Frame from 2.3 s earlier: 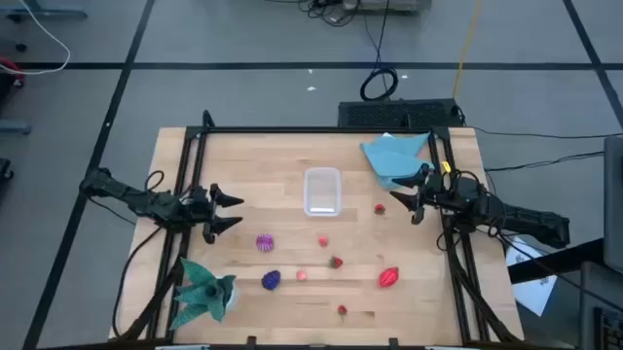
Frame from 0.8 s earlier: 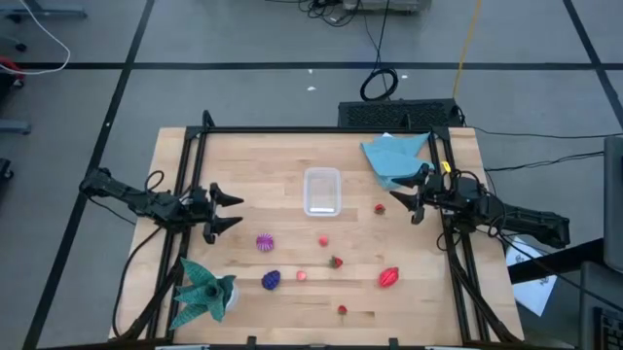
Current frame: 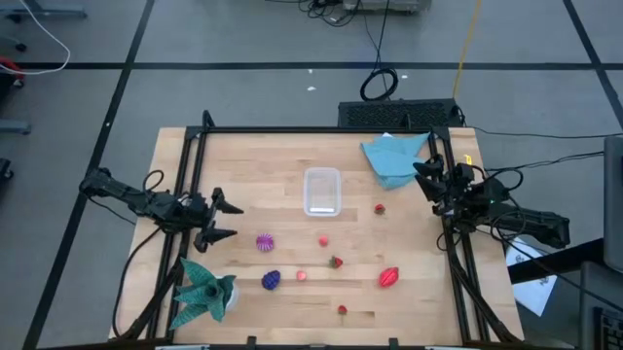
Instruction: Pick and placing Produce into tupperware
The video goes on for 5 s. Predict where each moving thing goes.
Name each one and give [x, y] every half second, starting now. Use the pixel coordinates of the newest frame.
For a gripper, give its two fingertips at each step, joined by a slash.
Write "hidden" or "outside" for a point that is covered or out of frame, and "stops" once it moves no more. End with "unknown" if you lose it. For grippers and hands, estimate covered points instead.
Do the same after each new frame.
robot's left gripper: [244, 215]/[238, 235] [231, 180]/[232, 200] [227, 135]/[239, 159] [261, 152]/[276, 171] [267, 196]/[281, 213] [265, 229]/[279, 244] [255, 236]/[268, 250] [260, 237]/[273, 251] stops
robot's right gripper: [410, 178]/[409, 168] [431, 179]/[429, 165] [390, 142]/[393, 127] [402, 102]/[413, 90] [413, 100]/[424, 89] [416, 103]/[427, 92] stops

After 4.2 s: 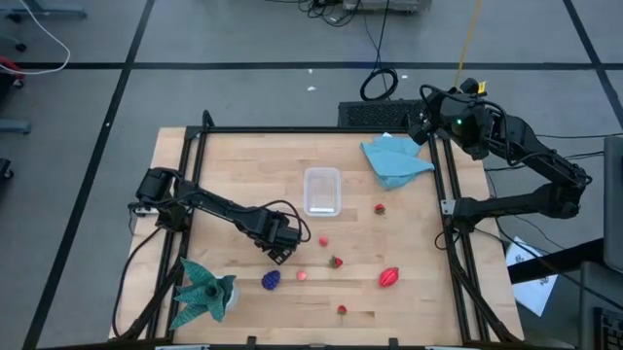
purple striped toy onion: hidden hidden hidden [294, 212] [303, 202] [311, 192] [319, 184] stops
robot's left gripper: [261, 235]/[274, 249] [263, 237]/[273, 247] [265, 234]/[276, 246] [297, 202]/[307, 214] [315, 180]/[325, 190] [312, 180]/[321, 191] [311, 178]/[321, 189] [314, 177]/[324, 189] [315, 182]/[325, 193] stops

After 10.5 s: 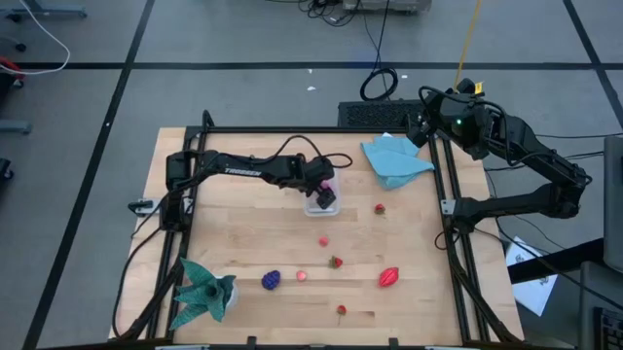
robot's left gripper: [317, 178]/[330, 193] [317, 179]/[328, 197] [293, 193]/[302, 212] [291, 191]/[299, 210] [291, 184]/[299, 203] stops
robot's right gripper: [416, 104]/[427, 94] [412, 113]/[422, 102] [386, 176]/[389, 164] [388, 203]/[392, 193] [381, 204]/[386, 194] [377, 208]/[385, 196] [377, 213]/[386, 202] [376, 216]/[384, 204] stops

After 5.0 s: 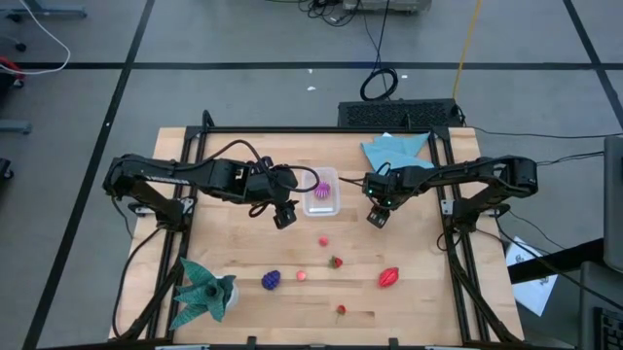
red toy strawberry: hidden hidden hidden hidden [335, 195] [329, 195] stops
robot's left gripper: [290, 183]/[298, 201] [290, 182]/[298, 201] [290, 182]/[298, 201] [284, 178]/[291, 197] [268, 152]/[274, 171] [238, 138]/[249, 156] stops
robot's right gripper: [377, 213]/[382, 206] [377, 213]/[382, 206] [375, 214]/[378, 208] [354, 201]/[357, 194] [332, 199]/[334, 191] [320, 203]/[322, 195] [321, 202]/[323, 195] stops

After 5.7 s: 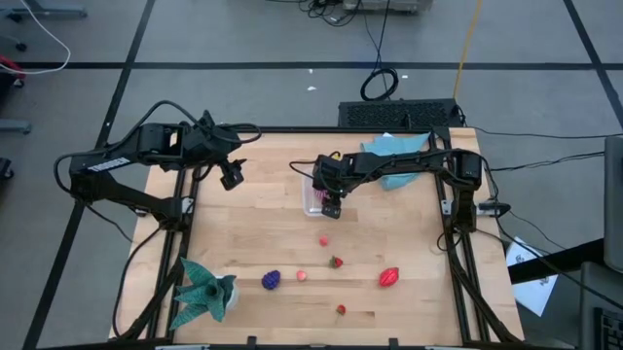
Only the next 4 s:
robot's left gripper: [236, 141]/[246, 160] [240, 148]/[250, 165] [263, 193]/[271, 210] [262, 260]/[273, 277] [262, 267]/[273, 283] [263, 269]/[273, 286] [261, 270]/[272, 285] [265, 273]/[275, 288] [267, 270]/[276, 285]
robot's right gripper: [323, 205]/[326, 194] [316, 200]/[317, 187] [345, 199]/[347, 184] [352, 202]/[354, 187] [357, 208]/[359, 194] stops

